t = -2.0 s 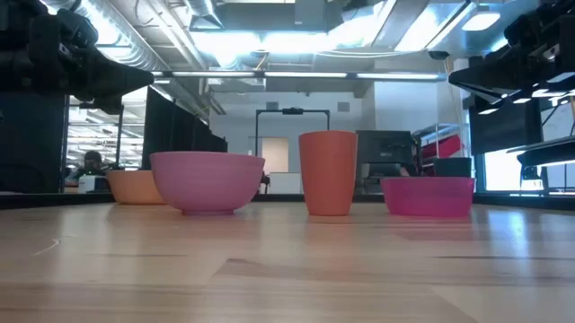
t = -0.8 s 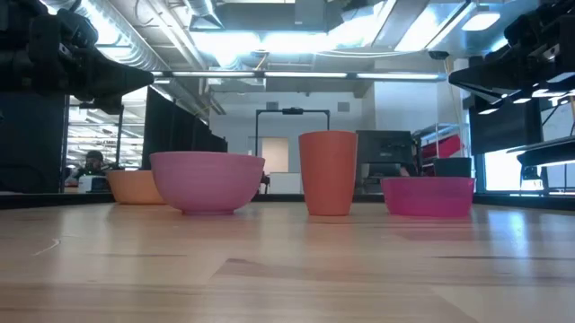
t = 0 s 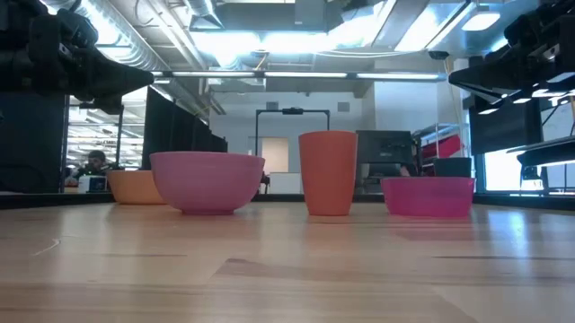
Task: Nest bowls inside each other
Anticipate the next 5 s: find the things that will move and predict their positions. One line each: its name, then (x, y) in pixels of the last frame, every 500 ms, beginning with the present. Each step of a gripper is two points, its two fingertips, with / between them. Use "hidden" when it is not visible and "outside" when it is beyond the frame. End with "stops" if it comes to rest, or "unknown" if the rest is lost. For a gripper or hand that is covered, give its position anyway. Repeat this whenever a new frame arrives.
orange cup: (328, 172) (328, 172) (328, 172) (328, 172) (328, 172) (327, 171) (325, 168) (323, 165) (309, 165) (291, 171) (291, 177)
robot's left gripper: (152, 79)/(152, 79) (152, 79)/(152, 79) (153, 73)/(153, 73) (156, 11)/(156, 11) (278, 11)/(278, 11) (320, 64)/(327, 50) (319, 134)/(326, 128) (313, 155)/(317, 153) (311, 145)/(311, 145) (286, 161)/(286, 161) (293, 165)/(295, 163)
robot's right gripper: (449, 77)/(449, 77) (449, 77)/(449, 77) (449, 77)/(449, 77) (449, 77)/(448, 77) (449, 77)/(448, 77) (449, 77)/(449, 77) (449, 77)/(449, 77) (449, 77)/(449, 77) (446, 80)/(446, 80) (442, 92)/(442, 92) (442, 90)/(442, 90)

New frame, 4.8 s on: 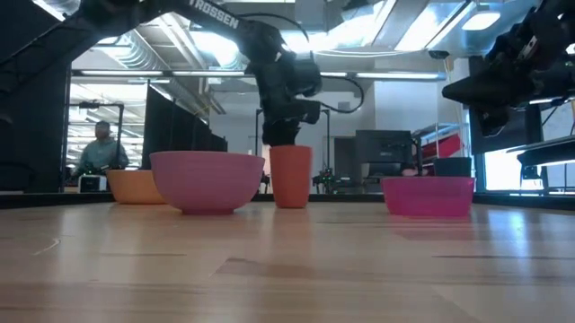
dark blue cup: (452, 182) (452, 182) (452, 182) (452, 182) (447, 177) (421, 153) (386, 130) (314, 109) (295, 121) (293, 152) (293, 159)
robot's left gripper: (291, 165)/(291, 165) (301, 132)/(304, 130) (284, 59)/(286, 57) (237, 22)/(238, 19) (226, 23)/(227, 20) (227, 22)/(228, 20) (224, 23)/(226, 21) (223, 23)/(225, 19) (223, 23)/(225, 19) (223, 23)/(225, 19) (225, 8)/(224, 1)
robot's right gripper: (442, 91)/(442, 91) (443, 83)/(443, 83) (415, 98)/(418, 99) (426, 140)/(436, 137) (438, 160)/(447, 155) (443, 172)/(443, 172) (363, 112)/(363, 112) (299, 85)/(299, 85) (295, 110)/(295, 110) (294, 126)/(294, 126) (299, 68)/(299, 76)

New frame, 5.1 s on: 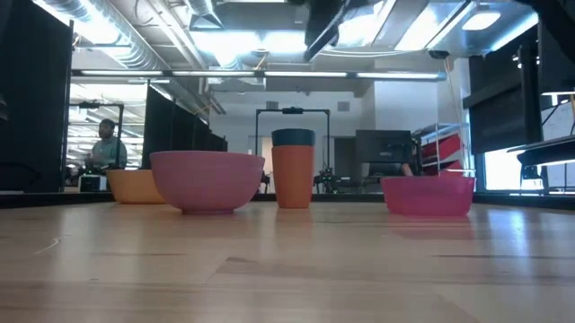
pale peach translucent bowl: hidden hidden hidden hidden hidden (485, 61) (362, 139) (327, 181) stops
robot's left gripper: outside (191, 4)/outside (193, 9)/outside (194, 10)/outside (195, 11)/outside (199, 11)/(196, 0) (200, 12)/(196, 1) (200, 12)/(197, 1) (201, 12)/(197, 1) (188, 13)/(182, 3) outside
robot's right gripper: (306, 48)/(305, 58) outside outside outside outside (523, 113)/(523, 113) (348, 142)/(348, 142) (334, 171)/(334, 171) (334, 164)/(336, 166) (321, 84)/(322, 97) (256, 58)/(259, 72)

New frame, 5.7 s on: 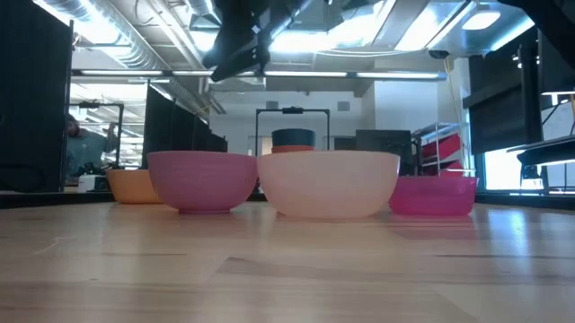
orange bowl: (141, 187) (141, 187) (141, 187) (141, 185) (141, 181) (174, 82) (267, 57) (289, 94) (310, 130) (328, 162) (329, 173)
robot's left gripper: outside (144, 87)/(146, 86) (141, 147)/(144, 146) (147, 177)/(148, 178) (151, 179)/(151, 179) (178, 68)/(178, 68) (275, 33)/(275, 33) (321, 118)/(321, 118) (323, 145)/(323, 145) (326, 146)/(323, 148) (299, 99)/(292, 95)
robot's right gripper: (209, 63)/(215, 74) (242, 34)/(245, 48) outside outside outside outside (485, 1)/(485, 13) stops

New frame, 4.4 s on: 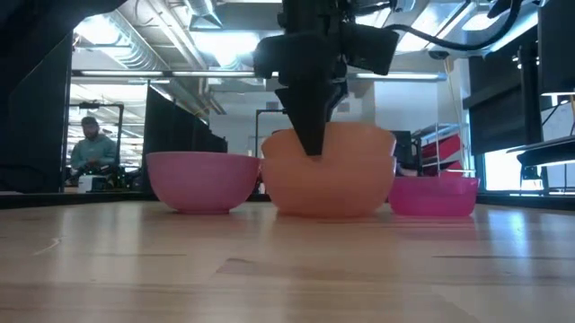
orange bowl: (328, 160) (329, 171) (330, 182) (331, 184) (331, 184) (331, 184) (331, 184) (331, 184) (332, 184) (338, 182) (338, 182)
beige bowl: hidden hidden hidden hidden (0, 148) (115, 108) (230, 68) (325, 56) (337, 142) (338, 167) (338, 167)
robot's left gripper: (319, 155)/(316, 156) (325, 113)/(320, 110) outside outside outside outside (117, 48)/(116, 47) (295, 88)/(295, 88) (304, 126)/(306, 126) (259, 127)/(267, 121) (206, 136)/(203, 133)
robot's right gripper: outside/(486, 14) outside/(486, 14) outside/(486, 11) outside/(473, 0) outside/(473, 1) outside/(466, 6) outside/(479, 15) (491, 31)/(490, 46) stops

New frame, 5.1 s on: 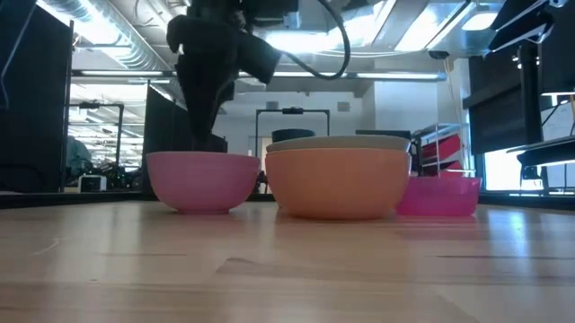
pink bowl: (203, 182) (207, 147) (211, 113) (270, 93) (315, 108) (327, 140) (334, 160) stops
magenta translucent bowl: (434, 196) (434, 196) (434, 196) (434, 196) (434, 196) (434, 196) (434, 196) (434, 196) (434, 196) (433, 133) (350, 85)
robot's left gripper: (205, 141)/(202, 138) (211, 161)/(208, 158) (198, 156)/(198, 156) (295, 46)/(295, 46) (341, 101)/(341, 101) (344, 131)/(345, 130) (293, 52)/(295, 40) outside outside outside outside
robot's right gripper: (491, 29)/(488, 46) (490, 28)/(487, 45) (489, 26)/(485, 44) (486, 27)/(483, 44) (486, 27)/(483, 44) (487, 28)/(484, 45) (478, 37)/(466, 58) (474, 159)/(450, 164) (470, 191)/(448, 193) (451, 148)/(451, 148) (337, 51)/(337, 51)

